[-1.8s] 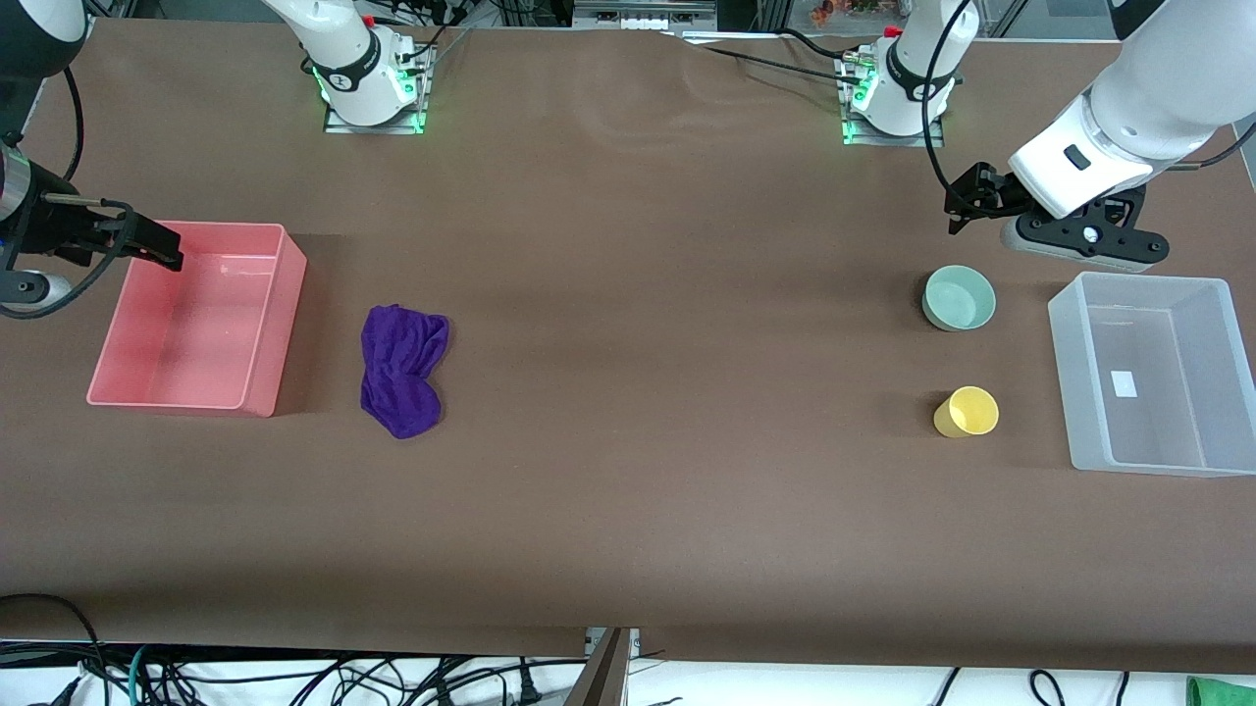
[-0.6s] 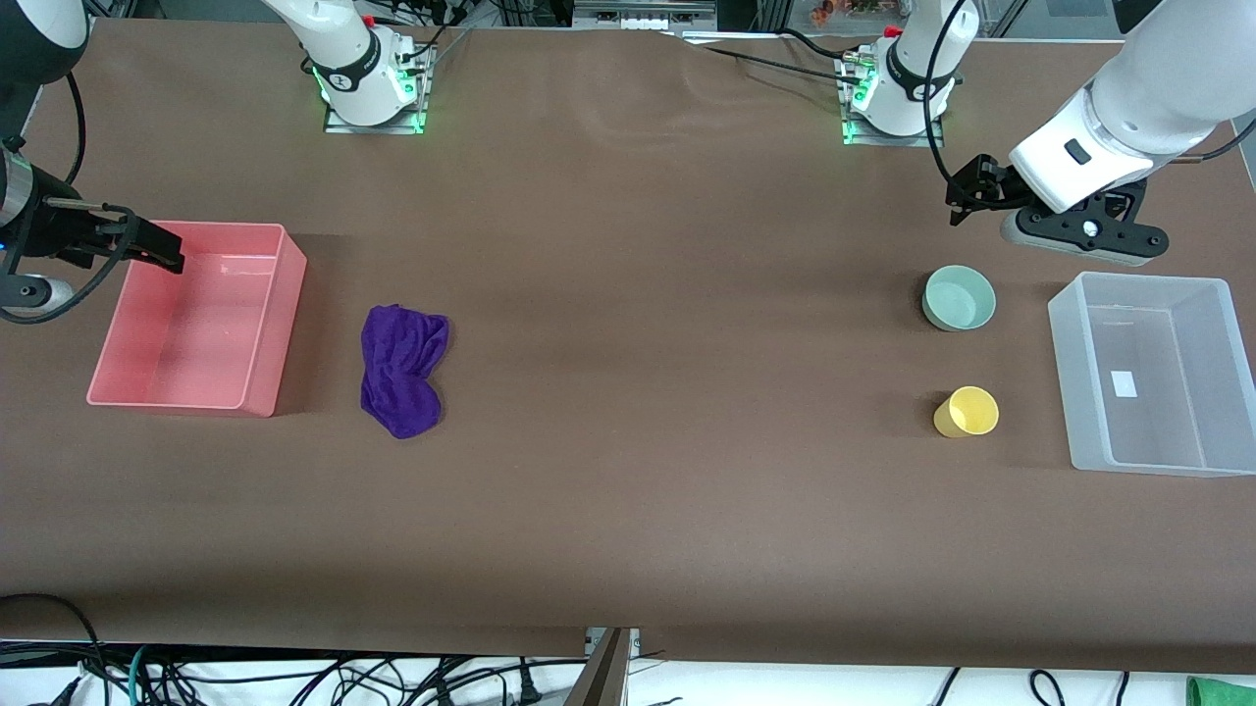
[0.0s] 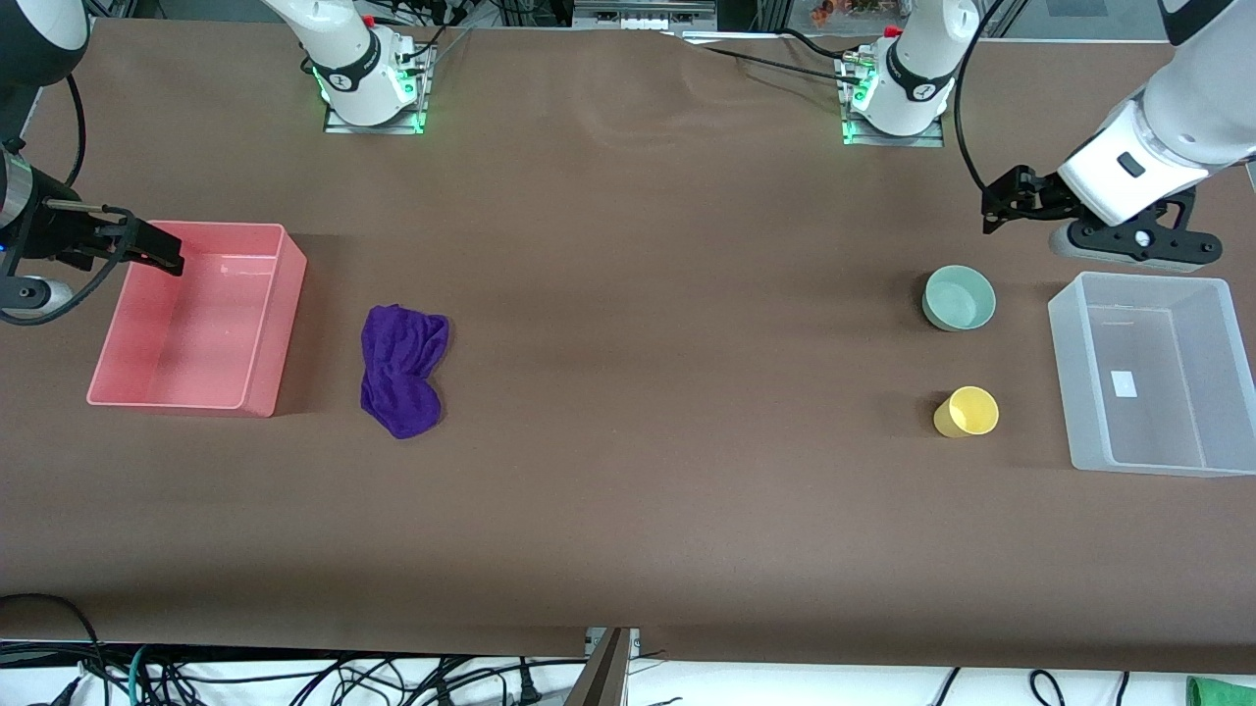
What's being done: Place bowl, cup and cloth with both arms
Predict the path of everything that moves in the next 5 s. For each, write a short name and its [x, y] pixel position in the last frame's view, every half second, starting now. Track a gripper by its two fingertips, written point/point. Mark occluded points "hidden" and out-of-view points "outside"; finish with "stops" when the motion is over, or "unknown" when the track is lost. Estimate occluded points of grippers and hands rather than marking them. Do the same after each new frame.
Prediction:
purple cloth: [402, 369] [402, 369] [402, 369] [402, 369] [402, 369] [389, 363] [347, 345] [305, 328] [228, 295] [218, 287] [232, 292]
pale green bowl: [958, 298] [958, 298] [958, 298] [958, 298] [958, 298] [957, 297] [957, 293] [956, 290] [1025, 291] [1111, 325] [1127, 365]
robot's left gripper: [988, 225]/[1066, 236] [990, 226]/[1068, 237] [990, 227]/[1067, 237] [966, 226]/[1038, 236] [975, 261]/[1029, 290] [964, 280]/[1002, 320] [967, 294]/[992, 329] [970, 308]/[976, 316] [1038, 317]/[1039, 319] [1171, 350]/[1172, 351] [1150, 392]/[1153, 396]
robot's right gripper: [94, 262]/[176, 267] [95, 263]/[177, 267] [103, 269]/[185, 273] [213, 327]/[280, 326] [302, 365]/[359, 360] [371, 379]/[422, 374] [394, 379]/[408, 377] [309, 346]/[313, 345] [171, 296]/[175, 295] [199, 289]/[202, 289] [219, 296]/[224, 295]

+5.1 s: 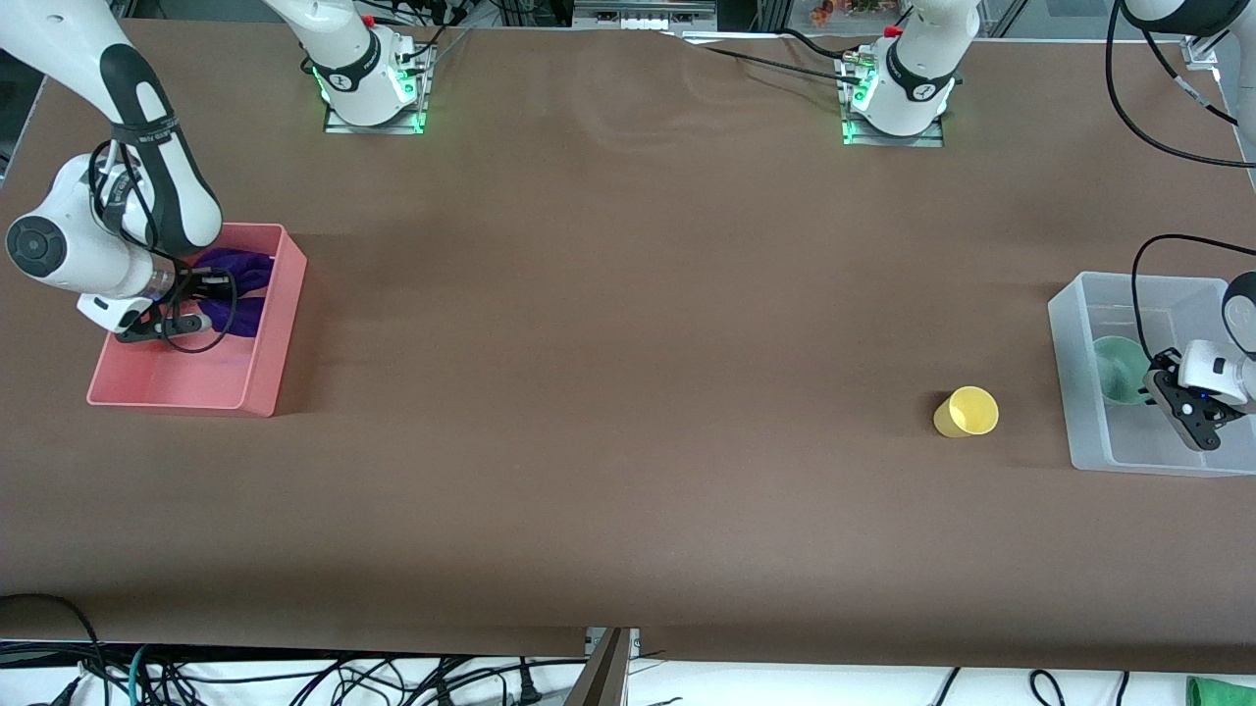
yellow cup: [966, 412] [966, 412] [966, 412] [959, 410] [957, 406] [1034, 370] [1152, 351] [1142, 358] [1130, 364] stops
robot's left gripper: [1148, 390]/[1154, 398] [1141, 365]/[1172, 409] [1022, 372]/[1066, 410] [959, 404]/[992, 427] [974, 418]/[976, 419] [1062, 384]/[1064, 385] [1182, 367]/[1184, 369] [1142, 354]/[1156, 370] [1124, 331]/[1171, 382] [1036, 316]/[1097, 357] [1003, 272]/[1079, 303]
robot's right gripper: [217, 296]/[224, 295] [164, 298]/[211, 288] [148, 276]/[215, 262] [44, 270]/[130, 265] [37, 241]/[119, 248] [46, 236]/[127, 242] [59, 234]/[140, 239] stops

